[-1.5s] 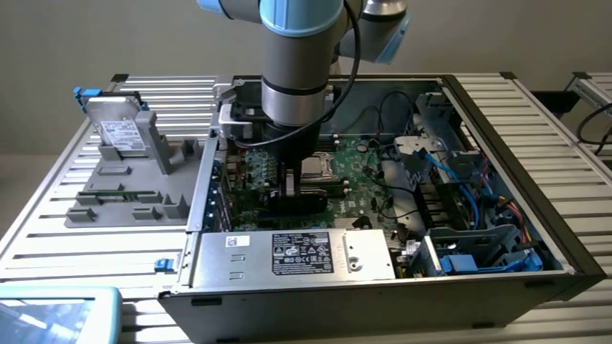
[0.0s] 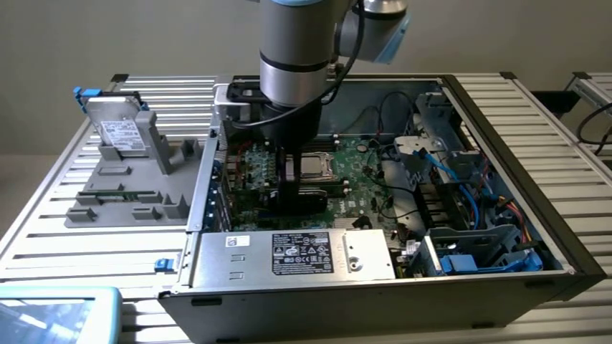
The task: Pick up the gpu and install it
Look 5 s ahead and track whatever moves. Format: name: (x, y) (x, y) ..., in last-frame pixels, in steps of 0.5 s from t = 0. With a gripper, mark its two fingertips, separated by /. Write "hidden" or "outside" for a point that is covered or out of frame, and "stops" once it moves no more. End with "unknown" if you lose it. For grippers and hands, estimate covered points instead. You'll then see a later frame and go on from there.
gripper: (284, 183)/(285, 201) (284, 173)/(284, 192) (283, 166)/(284, 185) (283, 166)/(284, 185) (283, 166)/(284, 185) (284, 170)/(284, 182) (283, 175)/(283, 177) (283, 176)/(283, 177) (279, 176)/(279, 177) (271, 178)/(271, 179) (269, 182)/(269, 183)

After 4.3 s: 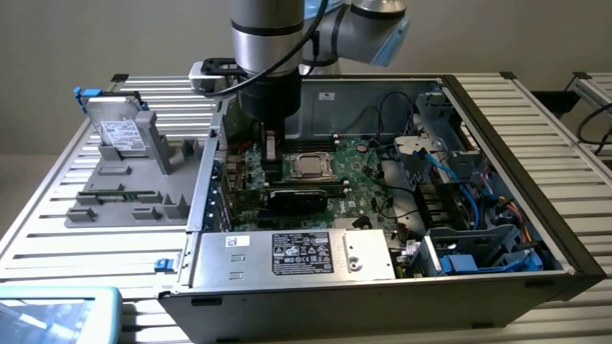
gripper: (273, 177)/(273, 177) (269, 180)/(269, 181) (268, 184)/(268, 185) (268, 188)/(268, 189) (268, 186)/(268, 187) (272, 182)/(272, 182) (282, 183)/(282, 184) (287, 186)/(287, 187) stops

